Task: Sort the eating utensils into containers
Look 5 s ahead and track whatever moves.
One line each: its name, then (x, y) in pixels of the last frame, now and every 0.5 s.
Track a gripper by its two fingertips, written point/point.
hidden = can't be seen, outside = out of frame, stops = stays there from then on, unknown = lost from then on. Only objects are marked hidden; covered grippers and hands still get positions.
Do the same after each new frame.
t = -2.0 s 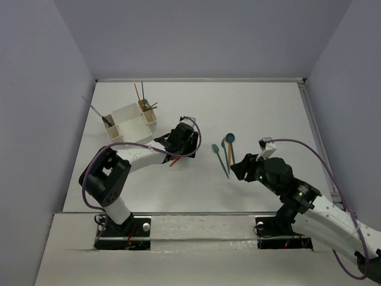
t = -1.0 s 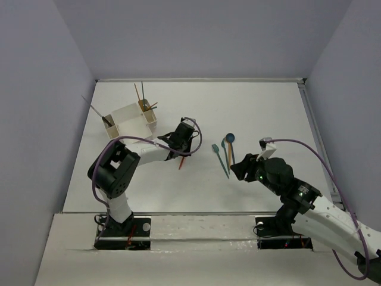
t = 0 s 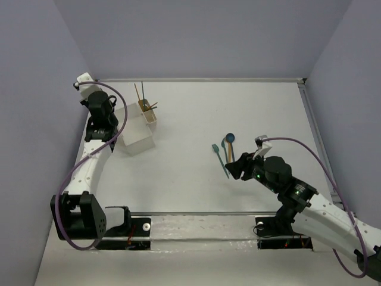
orange plastic fork: hidden (93, 91) (98, 101) (102, 111) hidden (103, 113) stops
teal plastic fork: (220, 160) (220, 160) (220, 160) (220, 160) (220, 160) (220, 160) (220, 160) (220, 160) (216, 159) (195, 149) (170, 142)
robot's left gripper: (98, 96)/(98, 96) (95, 96)/(95, 96) (98, 107)/(98, 107) (97, 110)/(102, 108) (97, 100)/(115, 91) (104, 99)/(128, 94) (115, 134)/(137, 133) (119, 137)/(140, 138) (120, 137)/(141, 138) (116, 137)/(138, 137) (110, 138)/(132, 136)
robot's right gripper: (225, 163)/(234, 161) (223, 163)/(232, 161) (223, 162)/(231, 160) (223, 162)/(231, 160) (225, 163)/(235, 161) (221, 154)/(228, 153) (215, 155)/(222, 154) (215, 154)/(222, 153) (214, 150)/(215, 150) (193, 140)/(194, 139) (168, 133)/(168, 132)

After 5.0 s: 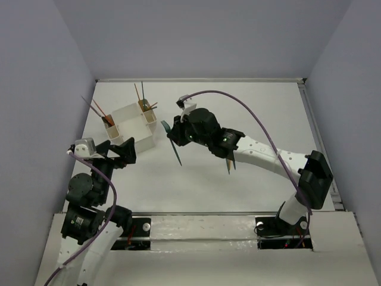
teal plastic fork: (171, 142) (147, 137) (115, 123) (106, 117) (110, 121) (109, 126) (105, 126) stops
teal plastic fork: (226, 155) (226, 155) (226, 155) (226, 155) (226, 155) (226, 155) (226, 155) (226, 155) (226, 155) (226, 155) (214, 157)
robot's left gripper: (111, 138)/(133, 136) (98, 141)/(120, 135) (90, 139)/(111, 132) (90, 139)/(110, 132) (90, 139)/(110, 132) (89, 139)/(110, 132) (90, 139)/(111, 132) (92, 139)/(114, 133) stops
robot's right gripper: (169, 133)/(170, 133) (140, 132)/(141, 131) (108, 115)/(108, 115) (101, 109)/(102, 108) (105, 112)/(106, 111) (106, 129)/(117, 119) (146, 119)/(152, 115) (222, 141)/(226, 140) (223, 146)/(229, 146) (223, 148)/(226, 147) (214, 149)/(214, 149)

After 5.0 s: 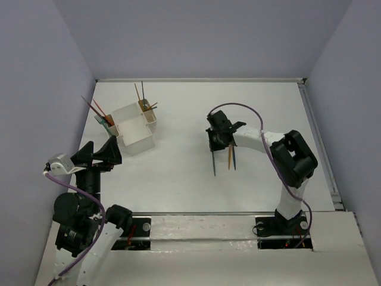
teal plastic fork: (213, 157) (160, 130) (120, 117) (111, 117) (113, 121) stops
robot's right gripper: (213, 148)/(213, 148) (159, 119)/(159, 119) (114, 106)/(114, 106) (108, 108)/(108, 108) (111, 114)/(111, 114) (107, 129)/(116, 120) (160, 129)/(170, 124) (235, 142)/(244, 144) (234, 151)/(241, 152) (233, 150)/(237, 150) (235, 145)/(235, 145)

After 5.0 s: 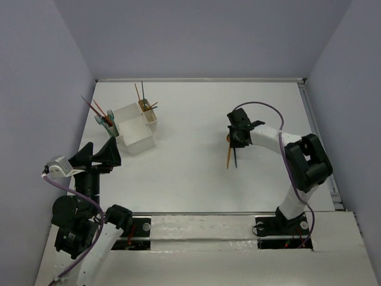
dark blue spoon: (234, 149) (215, 128) (155, 107) (142, 102) (142, 105) (143, 110) stops
orange spoon: (229, 151) (229, 151) (229, 151) (229, 151) (229, 151) (229, 151) (229, 151) (231, 151) (228, 149) (170, 108) (147, 98)
robot's right gripper: (235, 145)/(235, 145) (213, 130)/(214, 130) (153, 101)/(153, 101) (139, 96)/(139, 96) (138, 103)/(142, 100) (142, 105)/(153, 97) (227, 132)/(237, 133) (228, 147)/(235, 147) (229, 143)/(229, 143) (170, 99)/(170, 99) (142, 94)/(142, 94)

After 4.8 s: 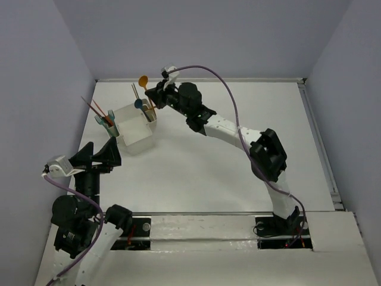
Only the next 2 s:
orange spoon: (149, 96) (145, 101) (143, 108) stops
robot's right gripper: (146, 91)/(146, 91) (140, 96)/(140, 96) (133, 106)/(142, 97) (150, 101)/(167, 90) (240, 135)/(256, 128)

